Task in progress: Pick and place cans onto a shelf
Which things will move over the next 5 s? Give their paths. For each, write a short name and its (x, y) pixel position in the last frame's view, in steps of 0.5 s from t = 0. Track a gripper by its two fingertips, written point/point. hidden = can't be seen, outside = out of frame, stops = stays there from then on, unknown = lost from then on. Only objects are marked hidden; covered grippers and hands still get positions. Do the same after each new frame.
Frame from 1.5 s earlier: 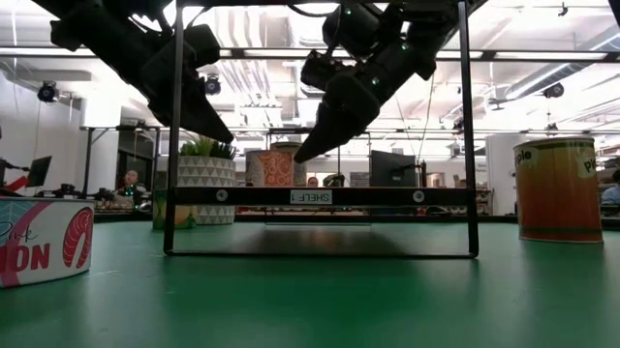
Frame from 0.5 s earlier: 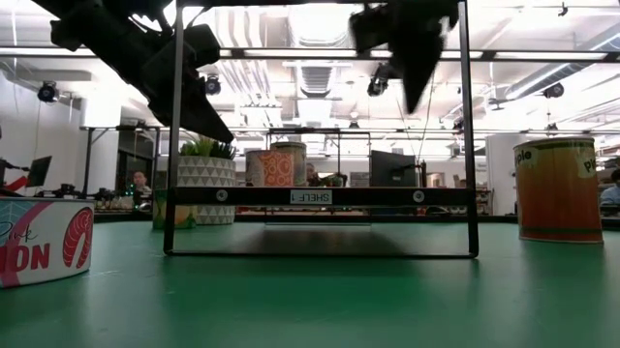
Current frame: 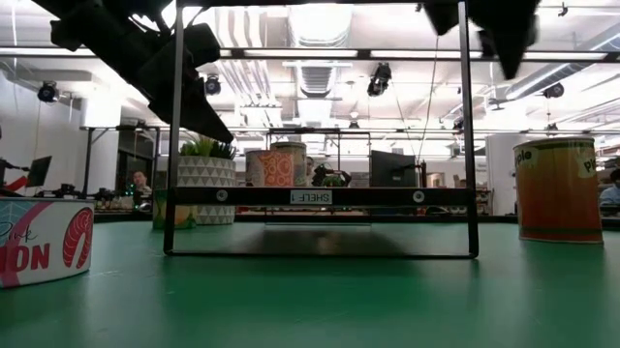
orange pineapple can: (559, 189) (558, 189) (557, 189) (533, 173) (475, 131) (410, 121) (359, 153) (351, 166) stops
robot's left gripper: (231, 139)/(231, 139) (231, 139)/(231, 139) (231, 139)/(231, 139) (234, 128)/(234, 128) (217, 56)/(217, 56) (206, 37)/(206, 37) (204, 39)/(204, 39) (204, 39)/(204, 39) (206, 45)/(206, 45) (210, 54)/(210, 54) (213, 59)/(213, 59)
robot's right gripper: (514, 75)/(514, 75) (575, 93)/(586, 103) (586, 142)/(584, 147) (563, 158)/(560, 159) (509, 99)/(512, 107) (406, 99)/(413, 104) (360, 139)/(366, 141) (353, 144)/(359, 145) (364, 109)/(369, 113) (384, 131)/(386, 133) (367, 145)/(368, 145)

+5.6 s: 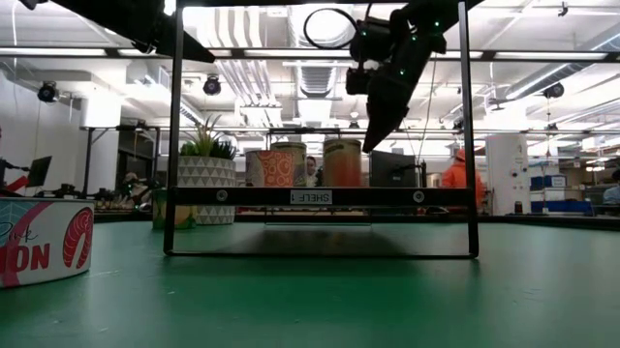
orange pineapple can: (342, 166) (341, 166) (329, 165) (329, 165) (331, 166) (335, 167) stops
robot's left gripper: (213, 58)/(213, 58) (213, 58)/(213, 58) (213, 58)/(213, 58) (213, 58)/(213, 58) (213, 58)/(213, 58) (213, 57)/(213, 57) (213, 58)/(213, 58) (215, 61)/(215, 61) (218, 77)/(218, 77) (160, 146)/(160, 146) (163, 158)/(163, 158)
robot's right gripper: (366, 153)/(366, 153) (364, 161)/(364, 161) (354, 136)/(354, 136) (324, 128)/(324, 128) (327, 148)/(327, 148) (332, 149)/(332, 149) (348, 118)/(348, 118) (351, 84)/(351, 84) (353, 37)/(353, 37) stops

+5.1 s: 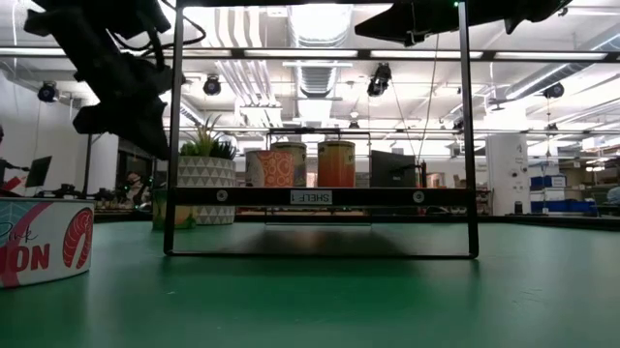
short green peach can: (174, 209) (174, 209) (174, 209) (176, 209) (177, 209) (178, 196) (185, 126) (220, 20) (235, 21) (279, 87) (273, 111)
robot's left gripper: (167, 159)/(168, 158) (167, 168)/(193, 161) (161, 183)/(192, 180) (161, 193)/(191, 192) (160, 194)/(191, 194) (162, 194)/(187, 193) (170, 99)/(189, 94) (208, 2)/outside (229, 4)/outside (268, 73)/(272, 60) (263, 113)/(266, 107)
robot's right gripper: (354, 32)/(354, 32) (353, 27)/(353, 27) (353, 27)/(353, 27) (354, 31)/(354, 31) (354, 33)/(354, 33) (357, 50)/(357, 50) (356, 41)/(356, 41) (376, 37)/(376, 37) (402, 7)/(402, 7) (391, 9)/(391, 9) (391, 10)/(391, 10)

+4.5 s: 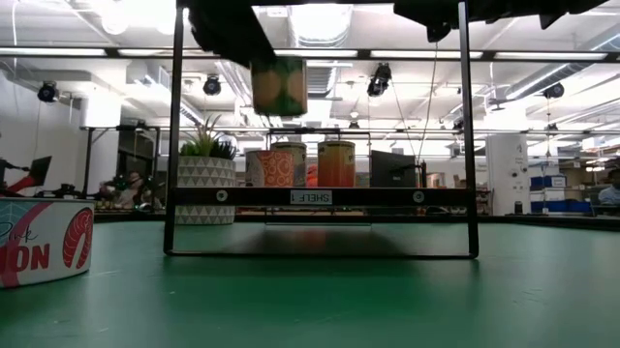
short green peach can: (279, 87) (273, 111) (267, 135) (277, 146) (291, 154) (300, 165) (300, 165) (300, 165) (300, 165) (300, 165) (310, 168)
robot's left gripper: (268, 73)/(272, 60) (263, 113)/(266, 107) (258, 125)/(260, 119) (266, 126)/(272, 117) (286, 139)/(297, 133) (291, 134)/(302, 129) (269, 67)/(267, 68) (236, 13)/(237, 12) (224, 2)/(224, 2) stops
robot's right gripper: (391, 9)/(391, 9) (391, 10)/(391, 10) (391, 10)/(391, 10) (391, 10)/(391, 10) (392, 11)/(392, 11) (392, 11)/(392, 11) (369, 33)/(369, 33) (320, 64)/(320, 64) (310, 118)/(310, 118) (288, 133)/(288, 133) (317, 161)/(317, 161)

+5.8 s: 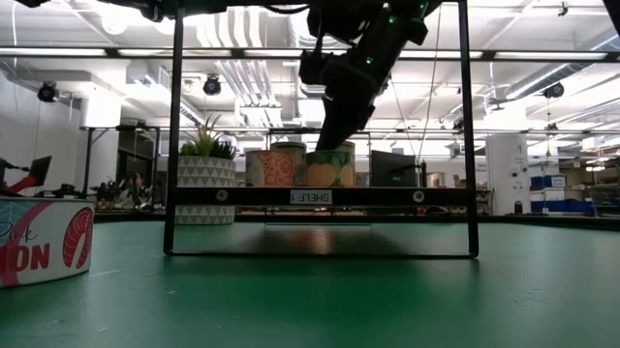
robot's left gripper: (224, 6)/(224, 6) (224, 6)/(224, 6) outside outside outside outside outside outside outside outside outside
robot's right gripper: (319, 158)/(319, 158) (311, 150)/(311, 150) outside outside outside outside outside outside (536, 64)/(516, 79) (610, 49)/(598, 57) outside

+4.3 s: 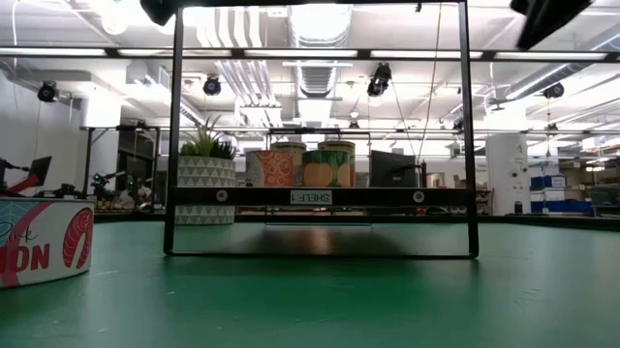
tall green pears can: hidden hidden hidden hidden hidden (597, 187) (595, 186) (586, 182) (575, 181) (550, 182) (548, 181)
robot's left gripper: outside (240, 0)/(240, 0) outside outside outside outside (245, 6)/(245, 6) stops
robot's right gripper: (549, 22)/(529, 41) outside outside outside (614, 117)/(614, 117) (570, 100)/(570, 100) outside outside outside (593, 100)/(592, 100) (582, 75)/(544, 99)

